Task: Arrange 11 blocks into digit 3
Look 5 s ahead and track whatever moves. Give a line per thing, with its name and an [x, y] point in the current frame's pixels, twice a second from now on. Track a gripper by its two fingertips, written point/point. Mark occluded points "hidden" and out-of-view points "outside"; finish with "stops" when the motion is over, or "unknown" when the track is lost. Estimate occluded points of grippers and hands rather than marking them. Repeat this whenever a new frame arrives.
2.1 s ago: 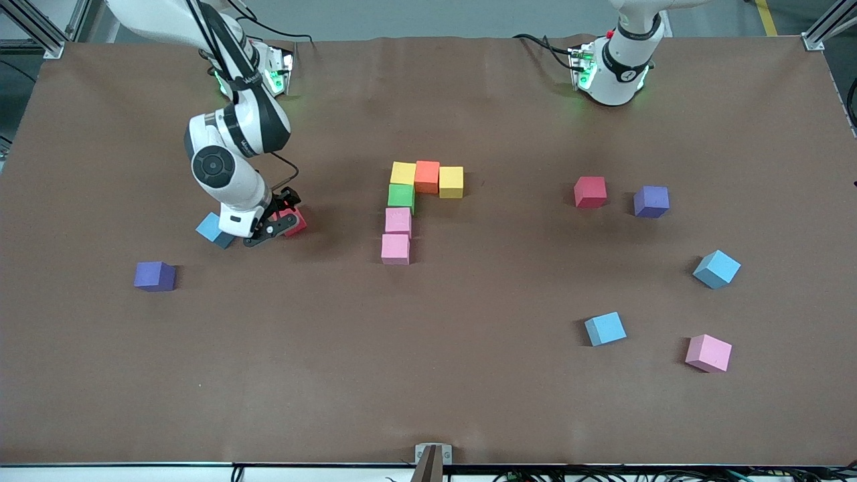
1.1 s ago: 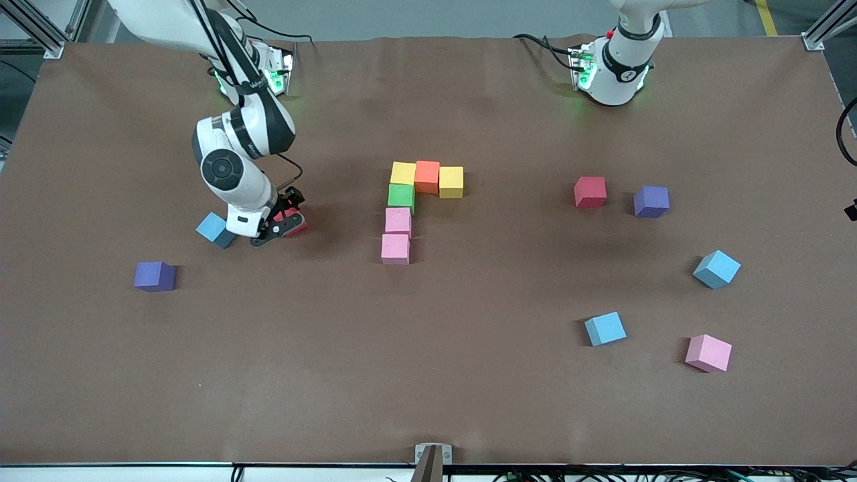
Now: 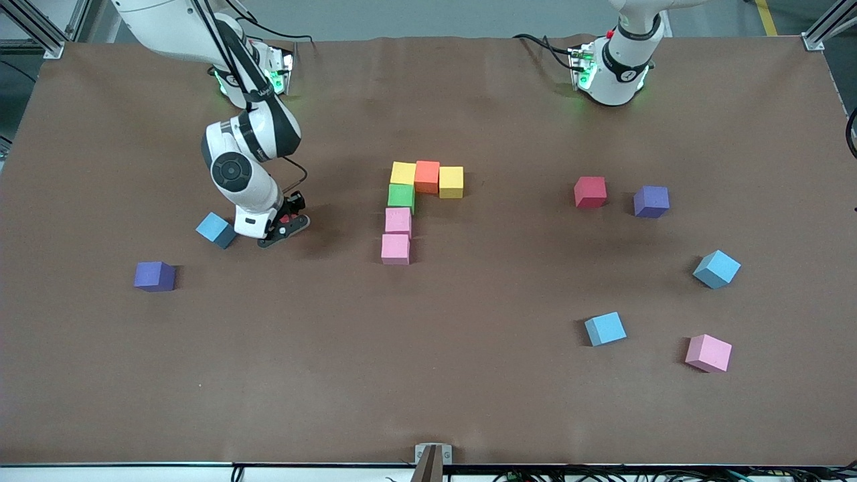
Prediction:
red block: [291, 221] [289, 230] [297, 255] [331, 281] [356, 290] [379, 286] [390, 281] stops
robot's left gripper: outside outside outside outside [830, 215]/outside [816, 213]/outside [813, 203]/outside [817, 200]/outside [819, 199]/outside [817, 196]/outside [812, 194]/outside
robot's right gripper: [276, 225]/[294, 214] [278, 233]/[296, 223] [281, 257]/[303, 250] [321, 282]/[344, 281] [340, 288]/[363, 289] [366, 283]/[388, 285] [378, 280]/[399, 281] stops

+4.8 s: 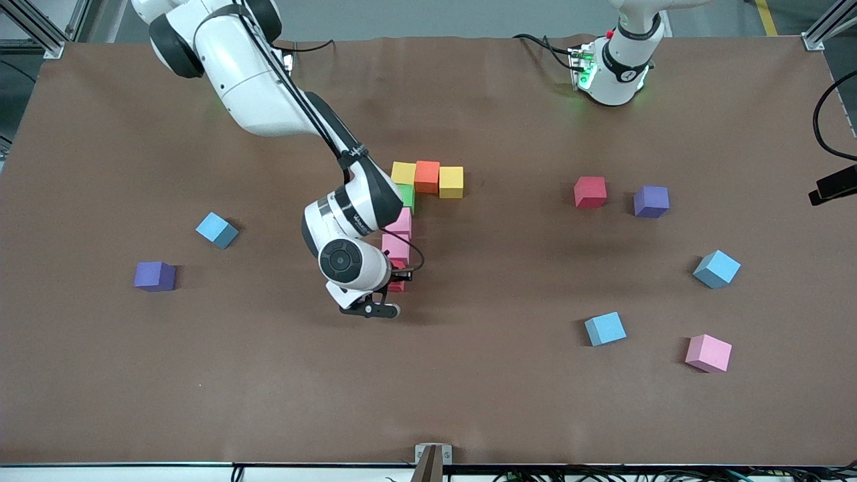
robot's left gripper: [817, 196]/outside [797, 192]/outside [799, 191]/outside [800, 191]/outside [801, 191]/outside [799, 191]/outside [801, 184]/outside [797, 182]/outside [785, 183]/[847, 179] [770, 183]/[831, 182] [772, 183]/[834, 181]
robot's right gripper: [380, 275]/[400, 277] [381, 274]/[401, 276] [381, 274]/[401, 275] [382, 274]/[402, 276] [376, 273]/[410, 275] [376, 267]/[412, 268] [317, 272]/[360, 277] [223, 263]/[268, 278] [141, 247]/[187, 263] [84, 239]/[132, 252] [18, 219]/[71, 227]

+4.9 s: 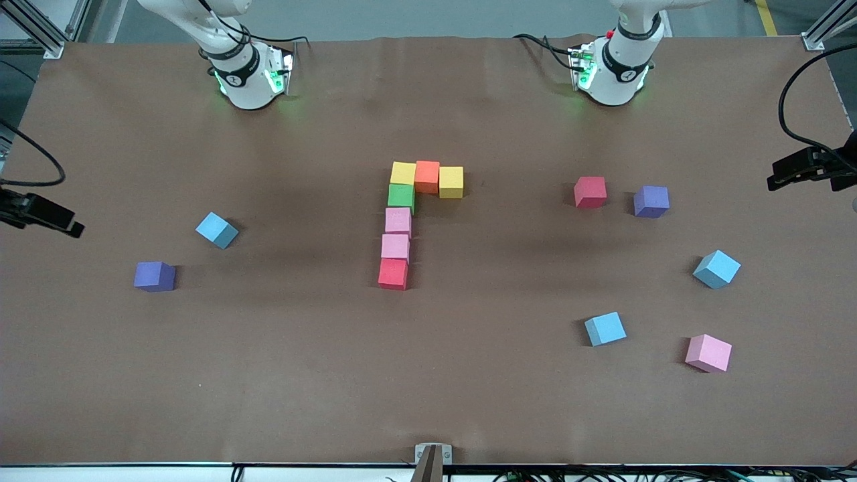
light blue block: [605, 328] [605, 328] [605, 328] [605, 328] [605, 328] [605, 328] [605, 328] [605, 328] [604, 330] [590, 322] [536, 293]
robot's left gripper: [772, 183]/[834, 181] [757, 183]/[819, 184] [759, 182]/[822, 183] [761, 156]/[828, 157] [713, 207]/[769, 206] [652, 278]/[697, 271] [604, 322]/[642, 314] [603, 326]/[639, 315] [599, 325]/[626, 316] [595, 326]/[613, 315] [533, 293]/[545, 274]
robot's right gripper: [28, 224]/[80, 232] [21, 204]/[73, 210] [29, 199]/[81, 202] [19, 195]/[74, 196] [11, 194]/[67, 194] [16, 194]/[73, 194] [20, 193]/[75, 195] [16, 191]/[71, 193] stops

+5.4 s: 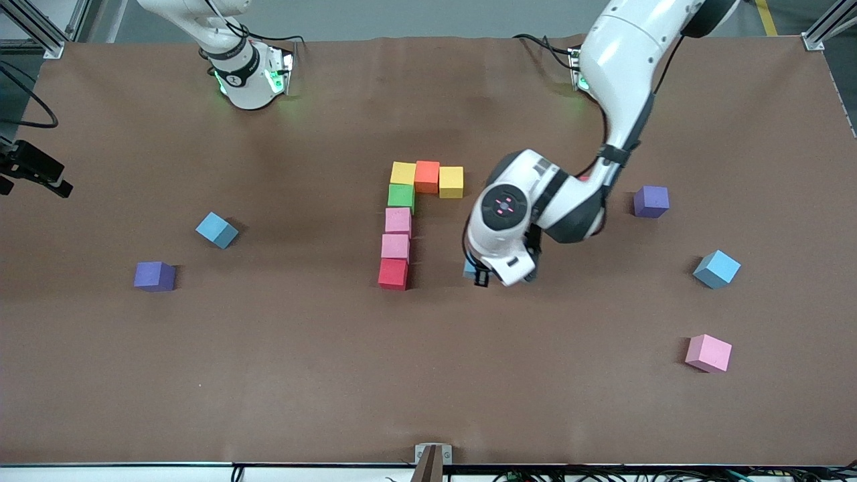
light blue block: [479, 265] [440, 238] [431, 228] [428, 227] stops
robot's left gripper: [487, 268]/[490, 247] [449, 237]/[448, 218] [440, 224]/[439, 206] [438, 227]/[437, 208] [435, 228]/[434, 210] [433, 231]/[433, 208] [429, 230]/[429, 196] [503, 225]/[517, 190] [569, 221]/[598, 198] [590, 208]/[622, 195] [587, 197]/[621, 191]

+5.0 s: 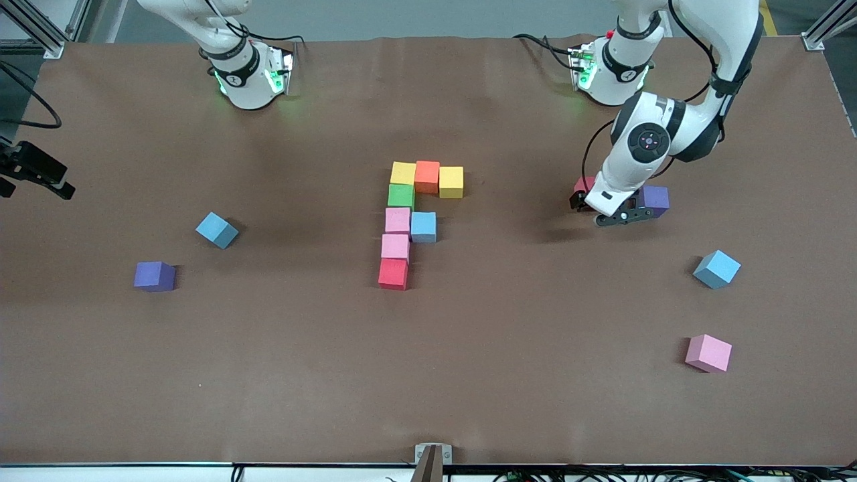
red block: [591, 191] [591, 191] [591, 192] [583, 201] [547, 224] [503, 243] [470, 242] [455, 236] [451, 233] stops
robot's left gripper: [587, 197]/[621, 190] [586, 191]/[619, 184] [585, 188]/[615, 182] [583, 191]/[602, 186] [547, 226]/[564, 214] [509, 250]/[518, 232] [477, 246]/[477, 226] [467, 236]/[464, 217] [463, 233]/[460, 215] [462, 234]/[460, 214] [458, 239]/[457, 207]
robot's right gripper: [14, 193]/[70, 195] [14, 192]/[70, 195] [14, 192]/[70, 195] [21, 193]/[77, 195] [29, 194]/[84, 195] [30, 194]/[85, 195] [34, 195]/[89, 195] [35, 195]/[90, 195] [31, 198]/[89, 192] [29, 197]/[87, 193] [33, 190]/[90, 187]

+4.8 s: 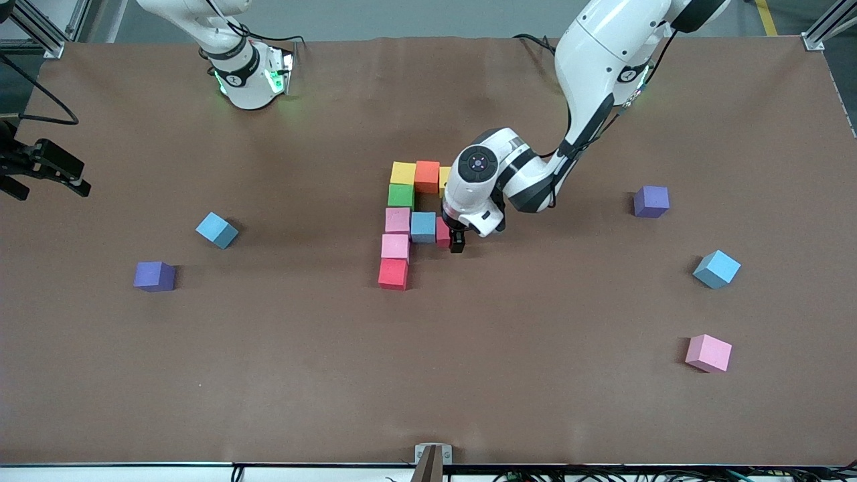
light blue block: [716, 269] [716, 269] [716, 269] [716, 269] [716, 269] [716, 269] [715, 272] [697, 288] [617, 300] [518, 301] [456, 285]
robot's left gripper: [460, 237]/[457, 206] [466, 237]/[467, 203] [545, 250]/[557, 213] [649, 264]/[674, 234] [712, 262]/[740, 236] [732, 263]/[755, 237] [718, 265]/[740, 241] [700, 282]/[715, 266] [604, 306]/[613, 286] [513, 307]/[517, 285] [457, 287]/[458, 266]
robot's right gripper: [30, 195]/[87, 192] [33, 189]/[90, 186] [27, 193]/[84, 191] [22, 194]/[79, 193] [27, 193]/[84, 192] [40, 179]/[95, 177] [46, 176]/[100, 174] [25, 171]/[83, 169] [29, 181]/[85, 179] stops

